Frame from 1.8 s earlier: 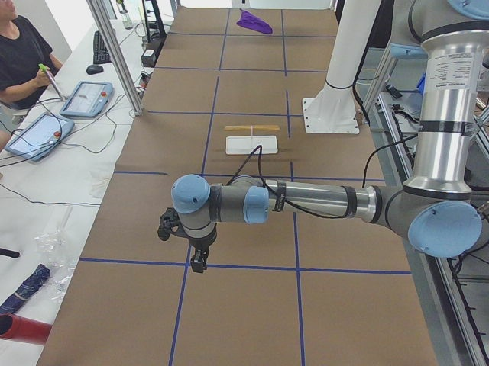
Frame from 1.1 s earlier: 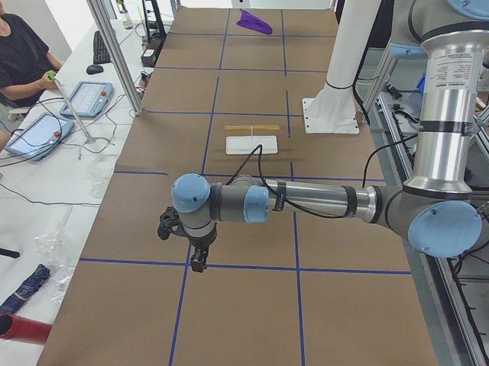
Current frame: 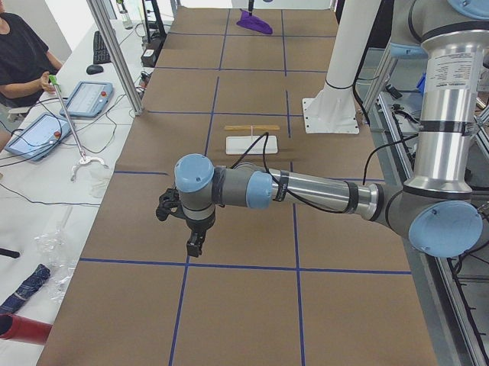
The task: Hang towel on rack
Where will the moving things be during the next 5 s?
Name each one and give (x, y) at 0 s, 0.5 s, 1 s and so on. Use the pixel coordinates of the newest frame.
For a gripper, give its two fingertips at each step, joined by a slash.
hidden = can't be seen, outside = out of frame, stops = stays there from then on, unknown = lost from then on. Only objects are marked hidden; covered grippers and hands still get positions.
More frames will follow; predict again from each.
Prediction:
purple towel: (254, 24) (254, 24) (254, 24) (254, 24) (254, 24) (254, 24) (254, 24) (254, 23) (247, 19) (238, 14) (230, 10)
robot's right gripper: (250, 17)/(251, 12) (253, 19)/(255, 13) (256, 21)/(258, 15) (257, 22)/(259, 17) (258, 23)/(259, 18) (257, 24)/(259, 18) (257, 24)/(258, 19) (257, 24)/(258, 20) (256, 22)/(256, 22) (248, 18)/(248, 18) (232, 2)/(231, 2)

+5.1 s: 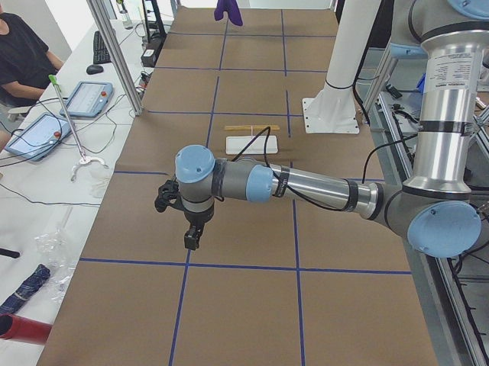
purple towel: (228, 9) (211, 22) (196, 35) (209, 44) (221, 53) (232, 61) (234, 59) (235, 57) stops
robot's left gripper: (195, 245)/(206, 220) (180, 227)/(193, 203) (167, 195)/(178, 171) (183, 148)/(186, 124) (202, 109)/(198, 87) (219, 89)/(212, 69) (224, 78)/(216, 59) (222, 74)/(213, 56) (223, 74)/(215, 56) (227, 71)/(220, 54) (226, 63)/(224, 60)
robot's right gripper: (227, 0)/outside (207, 9)/(206, 9) (197, 26)/(197, 25) (208, 38)/(208, 38) (224, 45)/(224, 45) (233, 50)/(232, 50) (234, 50)/(233, 50) (237, 47)/(237, 47) stops

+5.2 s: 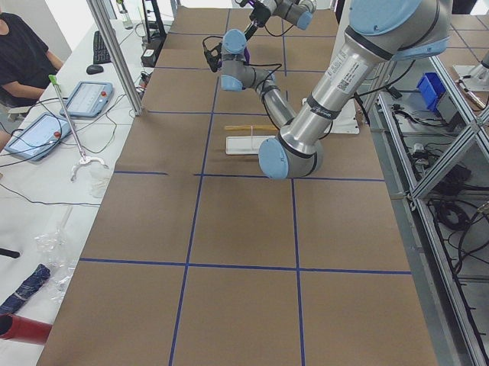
purple towel: (238, 57) (236, 64) (234, 71) (233, 77) (236, 78) (240, 84) (247, 100) (251, 114) (249, 123) (247, 132) (246, 136)
robot's left gripper: (226, 61)/(226, 61) (226, 59)/(226, 59) (222, 56)/(221, 55) (211, 50)/(211, 49) (215, 50)/(215, 50) (226, 55)/(226, 54) (239, 76)/(239, 75) (239, 102)/(239, 102) (239, 130)/(239, 130) (241, 144)/(240, 142) (242, 152)/(238, 139)
robot's right gripper: (238, 47)/(238, 47) (246, 46)/(242, 48) (256, 41)/(251, 43) (252, 35)/(249, 35) (240, 19)/(241, 17) (242, 16)/(242, 10) (247, 14)/(245, 6) (246, 13)/(245, 5) (244, 14)/(243, 6) (242, 11)/(242, 3) (243, 6)/outside

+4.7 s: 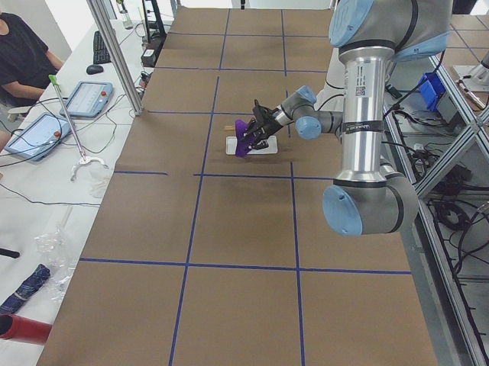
robot's left gripper: (243, 149)/(240, 143) (241, 152)/(237, 137) (226, 157)/(228, 143) (210, 179)/(218, 163) (197, 222)/(209, 202) (202, 262)/(214, 238) (215, 271)/(224, 244) (220, 265)/(226, 238) stops

